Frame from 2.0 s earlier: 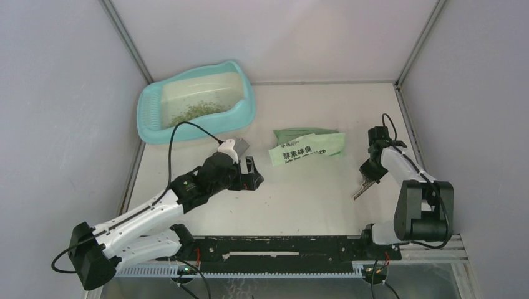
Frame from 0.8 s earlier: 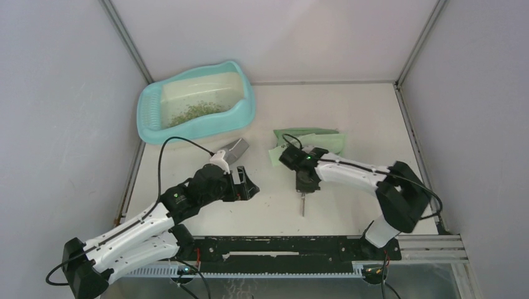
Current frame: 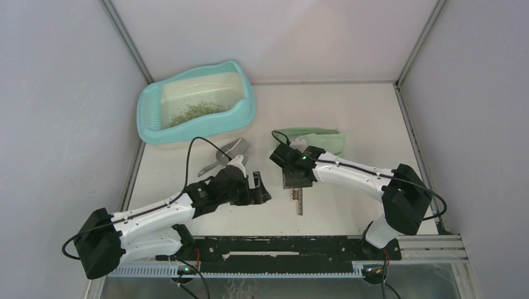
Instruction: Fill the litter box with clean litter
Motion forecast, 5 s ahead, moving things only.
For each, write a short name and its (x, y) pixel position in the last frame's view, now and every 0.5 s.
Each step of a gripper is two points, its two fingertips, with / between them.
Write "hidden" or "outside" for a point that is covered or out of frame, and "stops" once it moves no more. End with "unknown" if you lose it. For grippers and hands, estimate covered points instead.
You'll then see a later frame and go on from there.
long patterned bag clip: (299, 197) (299, 197) (299, 197) (301, 196) (303, 194) (301, 190) (299, 178) (297, 178) (297, 177) (298, 175) (299, 173)
robot's left gripper: (250, 198)/(269, 196) (275, 200)/(289, 199) (288, 198)/(298, 197) (294, 198)/(298, 197) (300, 195)/(300, 195) (296, 191)/(296, 191) (292, 180)/(292, 180) (290, 180)/(290, 180) (290, 181)/(290, 181) (290, 182)/(290, 182) (284, 182)/(287, 178)
robot's right gripper: (290, 186)/(302, 185) (320, 184)/(331, 186) (325, 192)/(335, 195) (322, 192)/(332, 195) (318, 195)/(327, 199) (314, 186)/(322, 188) (310, 181)/(314, 183) (300, 179)/(302, 180) (295, 176)/(298, 177) (293, 176)/(294, 177) (296, 174)/(296, 174)

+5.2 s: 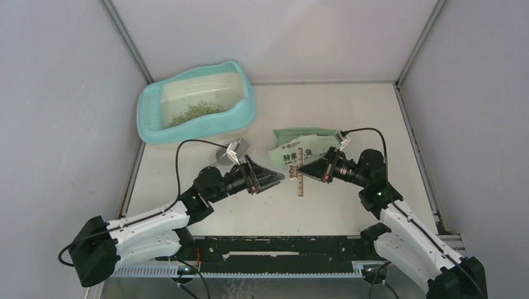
long patterned bag clip: (299, 172) (291, 170) (290, 170) (291, 170) (283, 175) (280, 174) (280, 173) (281, 173) (281, 174) (279, 173) (276, 173)
robot's left gripper: (279, 180)/(284, 175) (276, 174)/(277, 171) (276, 177)/(276, 172) (272, 178)/(271, 174) (274, 176)/(272, 171) (275, 175)/(273, 171) (277, 176)/(276, 174) (277, 177)/(276, 175) (276, 176)/(276, 175) (275, 175)/(275, 175) (267, 174)/(267, 174)
robot's right gripper: (297, 170)/(297, 170) (287, 167)/(287, 167) (283, 167)/(283, 167) (288, 167)/(288, 167) (280, 174)/(280, 174) (277, 172)/(277, 172) (277, 170)/(277, 170) (278, 171)/(278, 171) (279, 171)/(279, 171) (282, 170)/(285, 173) (309, 153)/(315, 159)

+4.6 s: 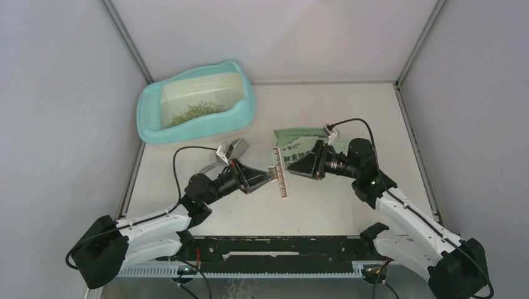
long patterned bag clip: (279, 173) (275, 174) (271, 175) (270, 172) (270, 169) (264, 173) (257, 177) (263, 174) (270, 174) (267, 178) (251, 181)
green litter bag: (308, 147) (307, 147) (306, 146) (306, 147) (306, 148) (303, 150) (300, 152) (300, 153) (300, 153) (297, 151) (288, 152)
robot's left gripper: (274, 174)/(274, 174) (266, 175)/(266, 175) (264, 177)/(264, 177) (268, 176)/(268, 176) (266, 171)/(266, 171) (248, 178)/(248, 178) (250, 181)/(250, 181) (261, 176)/(261, 176) (266, 172)/(266, 172) (265, 181)/(265, 181) (242, 176)/(242, 176)
robot's right gripper: (287, 167)/(290, 170) (314, 152)/(323, 160) (315, 153)/(325, 167) (321, 148)/(328, 158) (320, 159)/(320, 159) (314, 167)/(314, 167) (308, 169)/(308, 169) (308, 169)/(308, 169) (307, 168)/(307, 168) (304, 167)/(304, 167) (280, 180)/(289, 185)

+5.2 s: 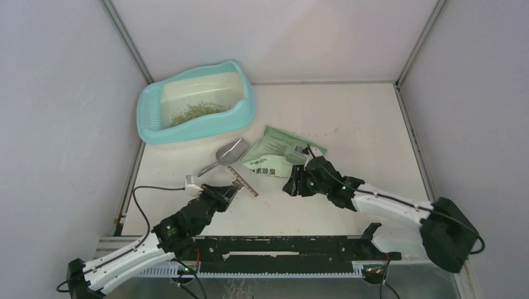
long patterned bag clip: (242, 182) (245, 180) (248, 175) (251, 167) (249, 165) (246, 162) (244, 158) (241, 155) (241, 161) (235, 166) (227, 174)
green litter bag: (283, 154) (284, 157) (284, 158) (284, 158) (286, 155) (288, 154) (286, 157) (283, 161) (278, 172) (274, 174) (265, 177)
robot's left gripper: (238, 185)/(238, 185) (239, 184)/(239, 184) (246, 177)/(246, 177) (248, 170)/(248, 170) (245, 168)/(245, 168) (243, 164)/(243, 164) (242, 160)/(242, 160) (239, 158)/(239, 158) (239, 163)/(239, 163) (232, 169)/(232, 169) (224, 178)/(224, 178)
robot's right gripper: (284, 189)/(294, 188) (278, 194)/(287, 186) (274, 198)/(282, 190) (277, 197)/(284, 188) (282, 182)/(291, 173) (289, 184)/(297, 173) (297, 168)/(297, 168) (279, 169)/(279, 169) (271, 181)/(271, 181) (264, 183)/(264, 183) (238, 205)/(245, 198)

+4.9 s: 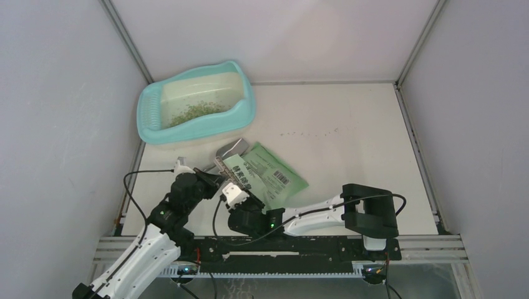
long patterned bag clip: (227, 173) (226, 178) (226, 185) (227, 186) (228, 187) (228, 187) (228, 186) (226, 184) (232, 178) (238, 171) (243, 168)
green litter bag: (266, 176) (262, 181) (261, 182) (261, 182) (261, 182) (262, 182) (263, 180) (265, 170) (280, 165) (296, 160) (297, 158)
robot's left gripper: (225, 177)/(225, 177) (222, 180)/(222, 180) (223, 187)/(223, 187) (226, 190)/(226, 190) (225, 190)/(225, 190) (225, 190)/(225, 190) (225, 189)/(225, 189) (222, 187)/(222, 187) (223, 185)/(223, 185) (231, 172)/(231, 172) (240, 168)/(240, 168)
robot's right gripper: (241, 200)/(248, 193) (253, 184)/(261, 177) (262, 196)/(269, 190) (257, 195)/(264, 188) (248, 191)/(254, 185) (237, 191)/(244, 185) (240, 191)/(240, 191) (243, 161)/(243, 161) (282, 129)/(282, 129) (310, 119)/(310, 119) (271, 157)/(271, 157)

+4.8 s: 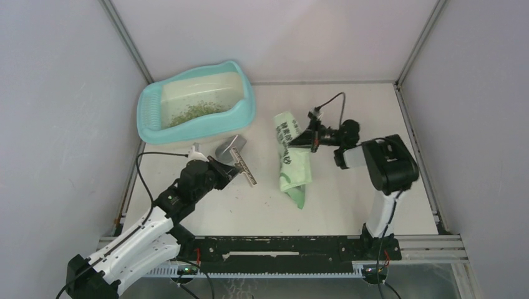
long patterned bag clip: (243, 167) (242, 171) (243, 172) (249, 166) (253, 167) (254, 166) (252, 166) (244, 171) (236, 176) (231, 180) (228, 181)
green litter bag: (293, 159) (306, 154) (322, 145) (318, 145) (316, 153) (316, 153) (294, 157) (290, 172) (286, 187) (283, 196) (283, 197)
robot's left gripper: (239, 169)/(239, 169) (236, 173)/(236, 173) (240, 177)/(240, 177) (246, 169)/(246, 169) (244, 168)/(244, 168) (252, 162)/(252, 162) (248, 169)/(248, 169) (234, 175)/(234, 175) (230, 182)/(230, 182) (227, 184)/(227, 184) (224, 185)/(224, 185)
robot's right gripper: (288, 144)/(288, 144) (265, 159)/(265, 159) (322, 129)/(322, 129) (316, 118)/(316, 118) (306, 141)/(306, 141) (325, 111)/(325, 111) (287, 159)/(287, 159) (265, 185)/(265, 185) (260, 203)/(260, 203) (269, 222)/(270, 220) (265, 219)/(273, 206)

